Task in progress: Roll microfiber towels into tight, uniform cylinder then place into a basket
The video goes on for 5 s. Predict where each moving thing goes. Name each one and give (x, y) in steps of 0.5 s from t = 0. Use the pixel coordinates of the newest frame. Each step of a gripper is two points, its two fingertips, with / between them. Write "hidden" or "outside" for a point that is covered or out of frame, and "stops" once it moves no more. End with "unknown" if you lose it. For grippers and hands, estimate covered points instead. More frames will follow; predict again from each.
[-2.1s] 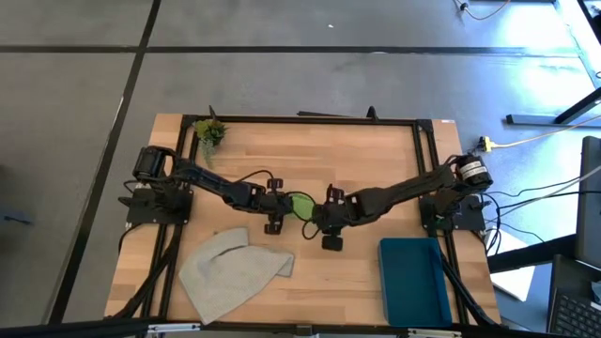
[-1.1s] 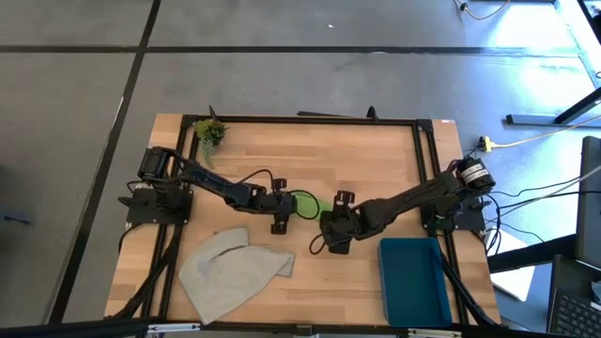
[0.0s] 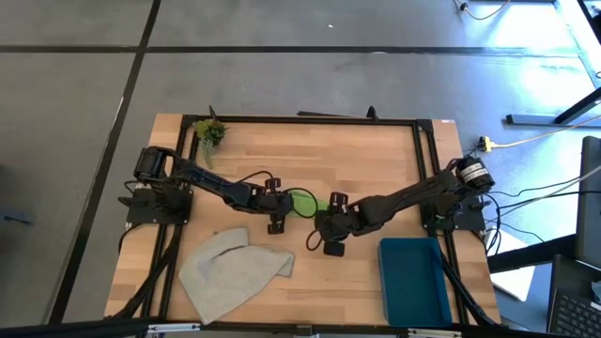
robot's right gripper: (322, 230)/(323, 220) (315, 232)/(316, 215) (312, 214)/(315, 198) (311, 212)/(313, 198) (311, 214)/(313, 204) (312, 213)/(313, 211) stops

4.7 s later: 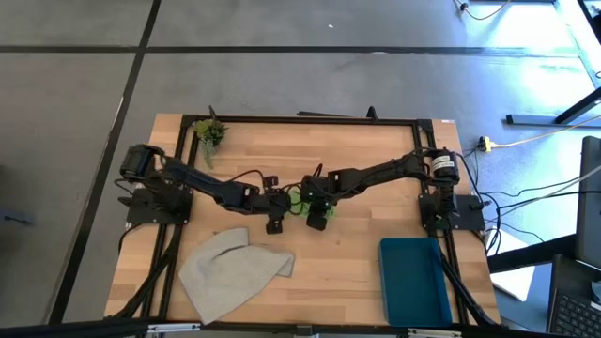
green microfiber towel: (308, 205) (309, 204) (340, 220) (371, 236) (402, 253) (408, 272) (395, 278) stops
robot's left gripper: (288, 200)/(289, 209) (269, 204)/(270, 213) (262, 211)/(262, 221) (260, 215)/(260, 225) (260, 216)/(260, 226) (260, 212)/(261, 222) (260, 212)/(261, 222) (260, 212)/(261, 222) (260, 212)/(261, 222) (260, 212)/(261, 222) (256, 220)/(257, 230)
robot's right gripper: (312, 213)/(313, 212) (313, 210)/(313, 208) (329, 204)/(329, 203) (364, 229)/(365, 228) (401, 257)/(402, 256) (408, 281)/(410, 281) (392, 287)/(393, 286) (387, 288)/(390, 286) (384, 288)/(395, 282) (388, 288)/(401, 281) (368, 255)/(380, 246)

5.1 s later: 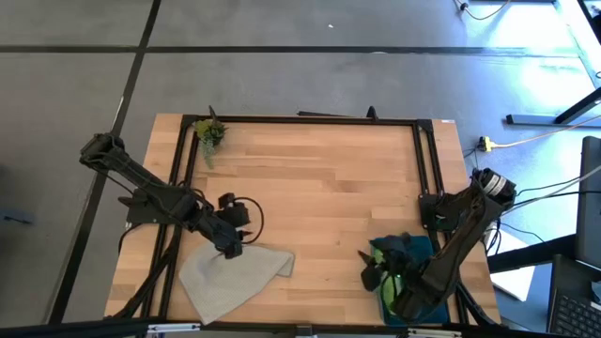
grey microfiber towel: (228, 272) (228, 272) (228, 272) (228, 272) (228, 272) (228, 272) (228, 272) (228, 272) (228, 272) (236, 261) (242, 253)
robot's left gripper: (250, 223)/(252, 233) (234, 224)/(238, 231) (235, 220)/(238, 227) (239, 223)/(241, 230) (239, 221)/(240, 228) (241, 226)/(241, 233) (241, 231)/(242, 237) (242, 232)/(242, 238) (241, 235)/(241, 237) (243, 223)/(243, 223) (239, 215)/(239, 215)
robot's right gripper: (358, 251)/(369, 241) (330, 236)/(340, 225) (309, 247)/(314, 233) (309, 250)/(314, 235) (308, 244)/(313, 229) (308, 244)/(313, 229) (308, 244)/(313, 230) (309, 244)/(314, 230) (309, 244)/(314, 230) (309, 244)/(313, 229) (297, 234)/(302, 219)

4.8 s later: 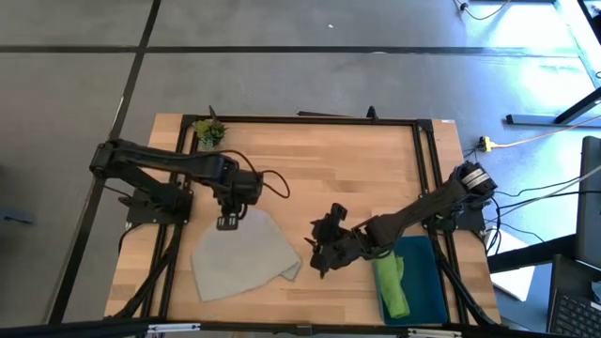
grey microfiber towel: (241, 254) (244, 252) (247, 239) (248, 230) (248, 230) (250, 229) (255, 227) (260, 224) stops
robot's left gripper: (238, 212)/(238, 212) (240, 212)/(240, 212) (245, 188)/(245, 188) (246, 185)/(246, 185) (247, 186)/(247, 186) (245, 186)/(245, 186) (245, 185)/(245, 185) (248, 178)/(248, 178) (247, 176)/(248, 178) (248, 171)/(250, 177) (260, 167)/(262, 174)
robot's right gripper: (305, 238)/(311, 223) (292, 244)/(293, 229) (298, 269)/(296, 254) (294, 268)/(291, 254) (290, 256)/(290, 254) (294, 246)/(294, 246) (304, 233)/(304, 232) (314, 219)/(314, 218) (314, 218)/(314, 218) (313, 218)/(313, 218) (312, 211)/(312, 211)

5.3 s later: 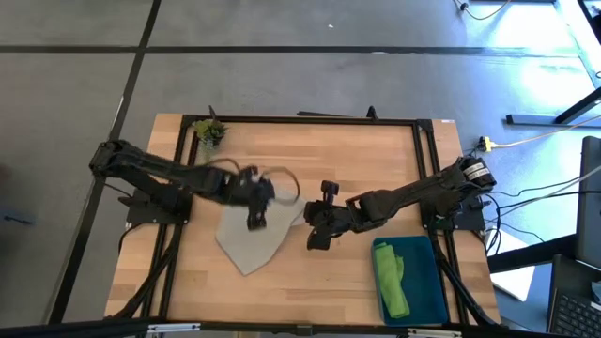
robot's left gripper: (268, 195)/(270, 202) (289, 215)/(290, 222) (294, 213)/(295, 221) (296, 221)/(296, 229) (297, 226)/(296, 234) (300, 226)/(300, 233) (299, 233)/(299, 239) (280, 236)/(279, 243) (266, 214)/(267, 220) (261, 217)/(261, 224) (244, 243)/(243, 250)

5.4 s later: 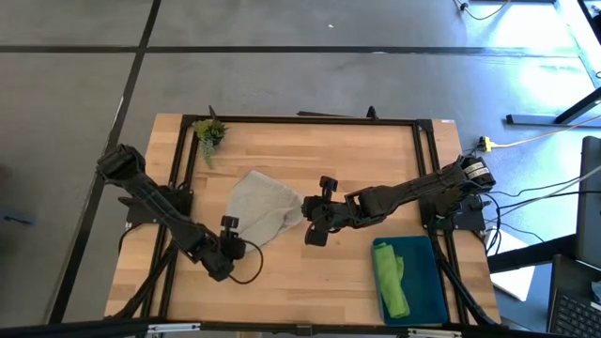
grey microfiber towel: (260, 211) (260, 211) (260, 211) (260, 211) (262, 209) (263, 200) (266, 174) (274, 150) (282, 186) (289, 210) (289, 222)
robot's left gripper: (242, 243)/(241, 250) (243, 242)/(241, 248) (242, 243)/(241, 249) (241, 244)/(241, 247) (243, 236)/(243, 236) (239, 197)/(239, 197) (224, 142)/(224, 142) (234, 126)/(234, 126) (238, 173)/(238, 173) (246, 223)/(246, 223) (247, 224)/(247, 224)
robot's right gripper: (302, 207)/(302, 206) (302, 207)/(302, 206) (302, 208)/(302, 207) (302, 208)/(302, 207) (302, 207)/(302, 207) (303, 199)/(303, 198) (312, 150)/(313, 149) (319, 131)/(319, 130) (328, 199)/(328, 199) (336, 236)/(337, 235) (330, 230)/(330, 230)

